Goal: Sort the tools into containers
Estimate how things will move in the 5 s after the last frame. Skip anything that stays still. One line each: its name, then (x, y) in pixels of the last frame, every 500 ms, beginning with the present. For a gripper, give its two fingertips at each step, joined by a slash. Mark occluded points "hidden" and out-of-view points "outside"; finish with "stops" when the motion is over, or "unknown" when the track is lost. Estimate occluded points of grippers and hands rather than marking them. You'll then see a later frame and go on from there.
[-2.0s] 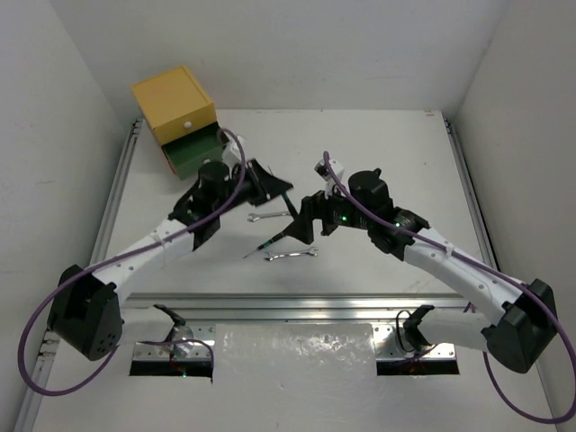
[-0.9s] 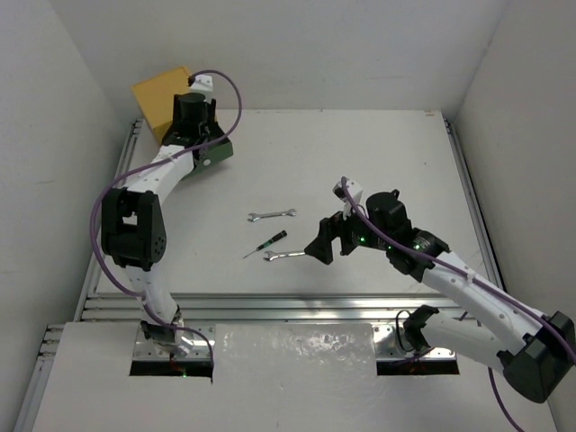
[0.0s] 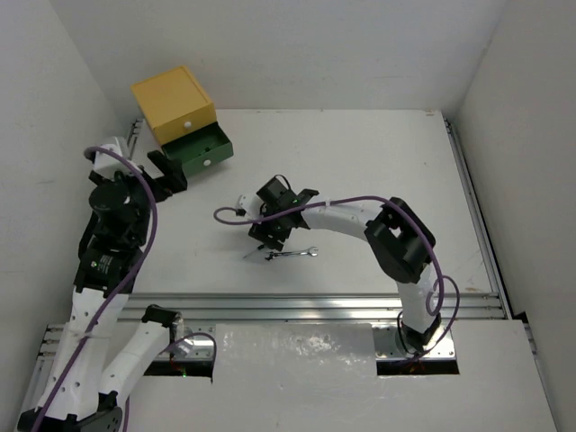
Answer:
green and black screwdriver: (266, 244) hidden hidden (253, 207) (251, 194) (220, 167) (199, 145) hidden hidden hidden hidden
robot's left gripper: (145, 167)/(181, 156) (166, 183)/(199, 176) (185, 194)/(213, 187) (234, 198)/(245, 193) (261, 193)/(261, 193) (192, 142)/(192, 141) (180, 135)/(180, 133) (184, 143)/(184, 123) (198, 79)/(201, 75) (226, 160)/(226, 160) (211, 153)/(211, 153)
robot's right gripper: (269, 246)/(276, 229) (269, 244)/(271, 235) (272, 237)/(272, 236) (259, 210)/(259, 210) (252, 216)/(261, 206) (297, 209)/(319, 200) (302, 227)/(324, 217) (302, 229)/(324, 218) (304, 229)/(326, 217) (306, 232)/(329, 220) (308, 232)/(330, 220)

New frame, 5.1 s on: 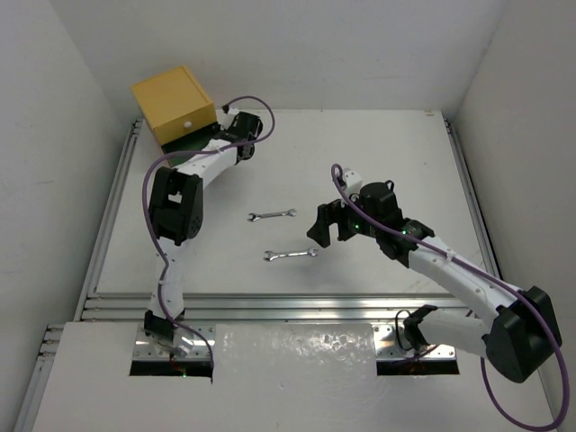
green drawer: (197, 149) (189, 140) (189, 139) (189, 139) (189, 139) (189, 138) (189, 137) (188, 136) (188, 136) (193, 136) (193, 136)
red drawer: hidden (194, 155) (194, 155) (194, 155) (194, 155) (194, 154) (194, 153) (194, 152) (194, 153) (204, 158) (207, 162)
robot's left gripper: (209, 152)/(209, 152) (198, 140)/(198, 140) (206, 155)/(219, 159) (195, 156)/(207, 160) (193, 156)/(202, 159) (193, 154)/(200, 157) (190, 151)/(198, 153) (193, 153)/(196, 154) (196, 154)/(199, 155) (215, 170)/(218, 171) (213, 168)/(238, 168)

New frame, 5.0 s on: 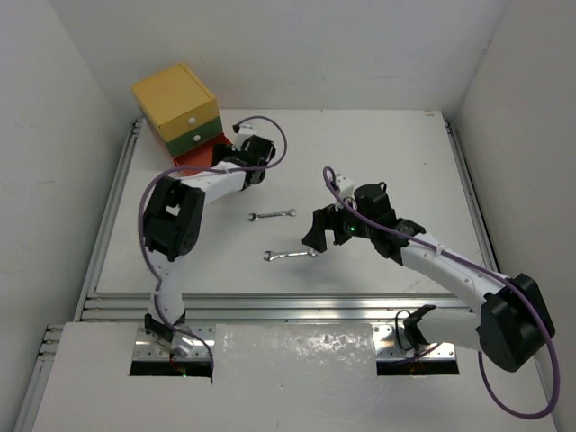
larger silver wrench: (291, 254) (291, 254) (291, 253) (293, 257) (281, 246) (268, 234) hidden hidden hidden (209, 166) (209, 166)
robot's left gripper: (213, 168)/(239, 168) (194, 174)/(225, 158) (195, 204)/(227, 196) (196, 212)/(225, 202) (232, 227)/(249, 217) (258, 217)/(262, 213) (260, 187)/(260, 187) (209, 124)/(210, 124) (199, 113)/(200, 113) (191, 122)/(219, 131) (124, 108)/(163, 96)
robot's right gripper: (303, 241)/(324, 228) (282, 258)/(291, 239) (296, 254)/(298, 250) (297, 257)/(297, 257) (284, 241)/(284, 241) (269, 237)/(269, 237) (274, 221)/(294, 210) (303, 225)/(325, 215) (310, 240)/(330, 228) (306, 241)/(327, 229) (267, 222)/(280, 203)

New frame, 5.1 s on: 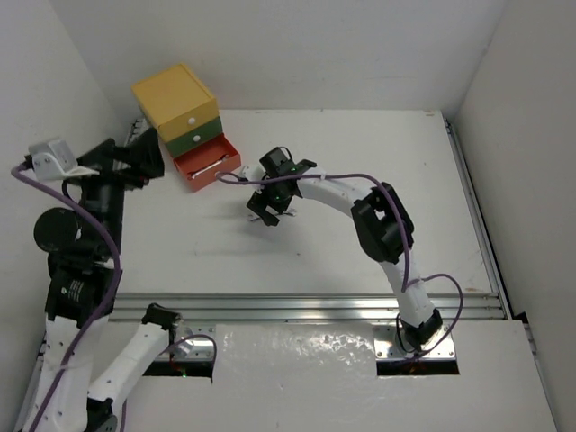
smaller silver wrench: (272, 215) (272, 216) (288, 240) (291, 245) (292, 245) (290, 247) (295, 247) (283, 243) (277, 236) (273, 228) (257, 160)
robot's left gripper: (123, 133)/(161, 124) (177, 179)/(209, 176) (201, 208)/(224, 200) (233, 233)/(245, 221) (207, 203)/(224, 194) (210, 213)/(229, 204) (230, 238)/(244, 227) (253, 234)/(263, 227) (264, 221)/(267, 218) (268, 218)/(268, 218) (243, 120)/(244, 120)
robot's right gripper: (267, 222)/(278, 203) (275, 215)/(275, 213) (289, 238)/(289, 238) (283, 231)/(285, 229) (282, 244)/(291, 236) (283, 243)/(283, 243) (291, 245)/(291, 245) (276, 236)/(276, 235) (269, 240)/(269, 239) (264, 231)/(265, 230) (285, 224)/(310, 207)

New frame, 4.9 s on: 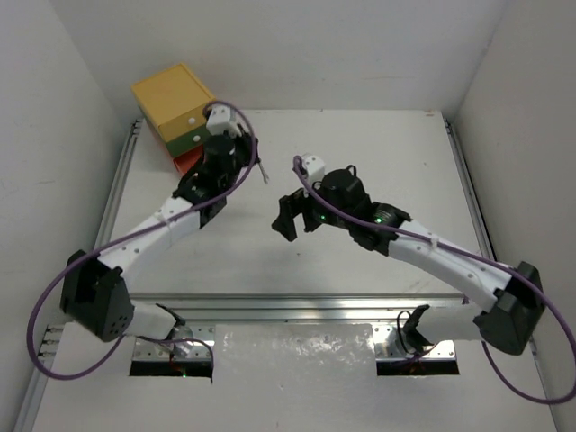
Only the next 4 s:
smaller silver wrench: (257, 160) hidden hidden (211, 162) hidden hidden hidden hidden hidden
red drawer: (207, 163) (207, 163) (207, 163) (207, 162) (203, 156) (199, 153) (195, 152) stops
robot's left gripper: (254, 138)/(254, 138) (208, 121)/(209, 121) (195, 121)/(220, 127) (236, 165)/(236, 165) (215, 163)/(215, 163) (206, 156)/(206, 156) (209, 152)/(227, 158) (218, 155)/(251, 150) (151, 200)/(185, 187)
robot's right gripper: (273, 224)/(297, 207) (304, 249)/(327, 230) (302, 252)/(324, 233) (301, 252)/(323, 234) (302, 252)/(325, 235) (300, 253)/(322, 236) (301, 254)/(324, 237) (335, 232)/(366, 222) (365, 237)/(399, 231)

